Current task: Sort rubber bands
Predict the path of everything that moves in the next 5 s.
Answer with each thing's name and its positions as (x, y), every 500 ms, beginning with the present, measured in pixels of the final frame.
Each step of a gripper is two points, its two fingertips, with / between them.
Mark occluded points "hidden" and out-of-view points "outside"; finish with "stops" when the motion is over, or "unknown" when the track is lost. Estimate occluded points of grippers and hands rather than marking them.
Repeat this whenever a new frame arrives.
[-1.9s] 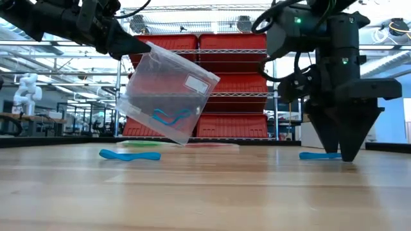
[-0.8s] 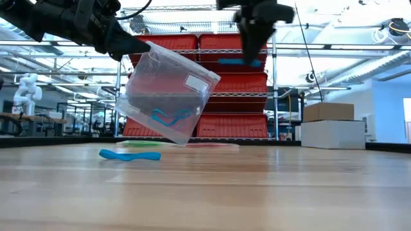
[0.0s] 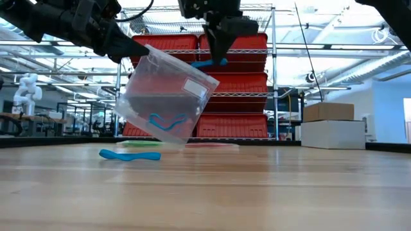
blue rubber band: (209, 63) (197, 60) (194, 61) (191, 61) (184, 79) (176, 100) (173, 111) (177, 113) stops
blue rubber band: (168, 122) (171, 129) (173, 127) (175, 125) (173, 125) (170, 126) (171, 125) (173, 126) stops
robot's left gripper: (148, 53)/(148, 53) (153, 60)/(153, 60) (155, 57)/(155, 57) stops
robot's right gripper: (217, 64)/(217, 64) (206, 59)/(206, 59) (204, 63)/(204, 63) (201, 62)/(201, 62) (187, 62)/(187, 62) (174, 57)/(174, 57) (183, 51)/(184, 53) (222, 13)/(222, 18) (180, 48)/(181, 56) (145, 113)/(152, 118) (149, 151)/(160, 151)

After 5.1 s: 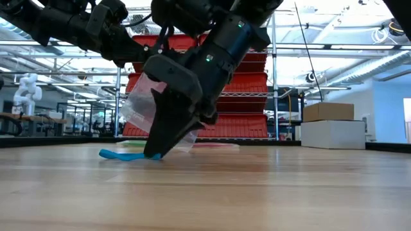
clear zip bag with white label: (173, 101) (173, 101) (171, 102) (170, 103) (170, 103) (170, 103) (170, 103) (171, 100) (171, 96) (173, 92) (174, 90)
blue rubber band: (179, 114) (179, 114) (180, 117) (179, 121) (179, 121) (179, 121) (179, 121) (180, 116) (182, 111) (184, 107) (183, 103)
blue rubber band: (130, 155) (145, 144) (159, 42) (197, 53) (198, 54) (197, 55) (192, 55) (189, 55) (186, 55) (186, 55) (181, 64)
blue rubber band: (175, 127) (175, 127) (172, 132) (170, 134) (170, 134) (170, 134) (170, 134) (172, 130) (174, 126) (177, 121) (175, 119)
robot's left gripper: (156, 58)/(156, 58) (155, 58)/(155, 58) (155, 60)/(155, 60) (153, 62)/(153, 62) (153, 62)/(153, 62) (153, 62)/(153, 62) (153, 62)/(153, 61) (152, 59)/(152, 58) (154, 50)/(154, 50) (154, 46)/(154, 45) (155, 43)/(155, 43)
robot's right gripper: (149, 151)/(159, 152) (164, 136)/(164, 136) (177, 39)/(177, 39) (199, 35)/(199, 35) (203, 35)/(203, 35) (203, 39)/(203, 39) (197, 37)/(197, 37) (190, 42)/(190, 42) (183, 39)/(183, 39) (183, 41)/(183, 41) (176, 60)/(176, 60)

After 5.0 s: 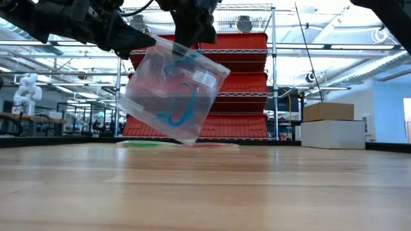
clear zip bag with white label: (174, 90) (175, 90) (176, 90) (176, 90) (176, 90) (176, 89) (178, 86) (178, 76) (183, 65) (216, 77) (264, 83)
blue rubber band: (183, 103) (184, 103) (186, 103) (185, 103) (184, 103) (185, 102) (187, 99) (187, 88) (186, 82) (215, 99) (270, 103)
blue rubber band: (181, 64) (183, 65) (186, 65) (184, 82) (184, 93) (184, 96) (183, 98) (185, 90) (191, 84) (224, 96) (282, 96)
blue rubber band: (175, 119) (176, 118) (177, 118) (177, 118) (177, 117) (178, 117) (180, 113) (181, 102) (184, 92) (211, 101) (263, 106)
robot's left gripper: (155, 43)/(155, 43) (155, 43)/(155, 43) (155, 44)/(155, 44) (155, 43)/(155, 43) (155, 43)/(155, 43) (155, 43)/(155, 43) (156, 37)/(156, 37) (157, 31)/(157, 31) (166, 44)/(166, 44) (169, 51)/(168, 48) (166, 59)/(168, 56)
robot's right gripper: (176, 60)/(176, 60) (162, 32)/(166, 39) (216, 19)/(216, 26) (218, 32)/(216, 38) (237, 39)/(235, 45) (253, 54)/(256, 59) (236, 64)/(240, 71) (213, 56)/(214, 57) (197, 32)/(197, 32) (243, 36)/(243, 36) (277, 44)/(277, 44)

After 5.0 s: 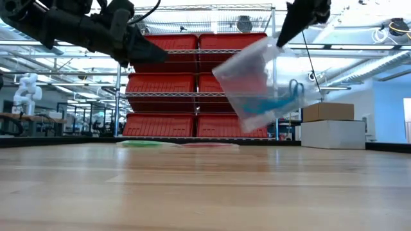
clear zip bag with white label: (264, 83) (245, 129) (215, 149) (214, 150) (210, 150) (206, 150) (204, 150) (203, 150) (206, 150) (217, 151) (221, 151)
blue rubber band: (270, 103) (266, 143) (241, 151) (240, 151) (233, 152) (228, 152) (225, 152) (224, 152) (230, 152) (247, 153) (254, 154)
blue rubber band: (282, 96) (269, 139) (245, 151) (243, 151) (237, 151) (232, 151) (230, 151) (229, 151) (235, 152) (252, 153) (258, 154)
blue rubber band: (263, 106) (264, 144) (240, 152) (238, 152) (231, 152) (225, 152) (222, 152) (222, 152) (228, 153) (244, 154) (251, 155)
robot's left gripper: (166, 59)/(168, 56) (164, 65)/(166, 62) (159, 80)/(159, 76) (144, 130)/(144, 129) (157, 145)/(157, 145) (194, 125)/(194, 125) (181, 102)/(181, 101) (160, 89)/(160, 89) stops
robot's right gripper: (277, 44)/(277, 44) (236, 95)/(237, 95) (226, 84)/(230, 84) (267, 143)/(267, 143) (252, 152)/(252, 152) (226, 95)/(226, 95) (217, 107)/(217, 107) (196, 127)/(201, 130) (188, 152)/(194, 154) (194, 132)/(194, 132) (208, 115)/(208, 115)

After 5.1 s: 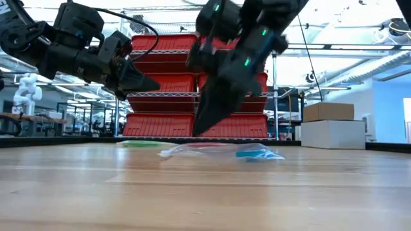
clear zip bag with white label: (221, 151) (223, 150) (222, 149) (224, 149) (219, 136) (209, 114) (205, 102) (201, 98) stops
blue rubber band: (254, 154) (220, 150) (217, 150) (217, 150) (213, 145) (206, 138) (205, 126) (201, 122) (200, 122) (198, 125) (199, 126)
blue rubber band: (258, 154) (226, 149) (223, 149) (224, 149) (217, 144) (204, 136) (198, 126) (193, 121) (191, 120) (189, 122) (188, 123)
blue rubber band: (251, 155) (217, 151) (214, 151) (214, 151) (210, 147) (202, 140) (200, 131) (195, 127) (193, 126) (191, 128) (191, 130)
robot's left gripper: (160, 87)/(160, 87) (159, 93)/(159, 92) (158, 93)/(158, 93) (158, 94)/(158, 94) (158, 93)/(158, 93) (158, 90)/(158, 90) (163, 70)/(161, 63) (172, 65)/(172, 58) (175, 65)/(175, 65) stops
robot's right gripper: (198, 127)/(197, 127) (196, 147)/(196, 147) (203, 127)/(203, 127) (200, 143)/(202, 141) (200, 148)/(200, 148) (204, 94)/(204, 94) (201, 63)/(201, 63) (198, 61)/(198, 61) (199, 61)/(199, 61) (172, 40)/(175, 45) (167, 52)/(168, 55)

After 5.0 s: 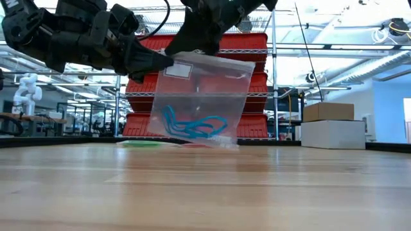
clear zip bag with white label: (200, 99) (193, 102) (190, 101) (190, 101) (190, 104) (185, 120) (177, 145) stops
blue rubber band: (199, 126) (188, 133) (184, 132) (184, 132) (187, 135) (180, 141) (165, 147) (165, 148) (168, 146) stops
blue rubber band: (188, 123) (178, 126) (174, 124) (174, 124) (177, 129) (175, 138) (169, 146) (168, 147) (171, 146) stops
blue rubber band: (191, 130) (180, 133) (177, 132) (177, 132) (179, 136) (174, 143) (163, 148) (162, 149) (165, 148) stops
zip bag of red rubber bands: (209, 145) (209, 145) (209, 145) (209, 145) (209, 145) (209, 145) (209, 145) (209, 145) (209, 145) (230, 146) (281, 148)
robot's left gripper: (174, 65)/(174, 65) (174, 65)/(174, 65) (175, 63)/(175, 63) (174, 63)/(174, 63) (174, 67)/(174, 67) (175, 74)/(175, 70) (162, 95)/(166, 96) (156, 122)/(156, 122) (174, 147)/(174, 147) stops
robot's right gripper: (167, 52)/(168, 55) (178, 63)/(178, 63) (210, 74)/(210, 74) (234, 85)/(234, 86) (241, 90)/(241, 91) (244, 91)/(244, 92) (244, 94)/(246, 93) (231, 123)/(231, 123) (233, 138)/(233, 138) (256, 153)/(256, 153) (333, 146)/(333, 146)

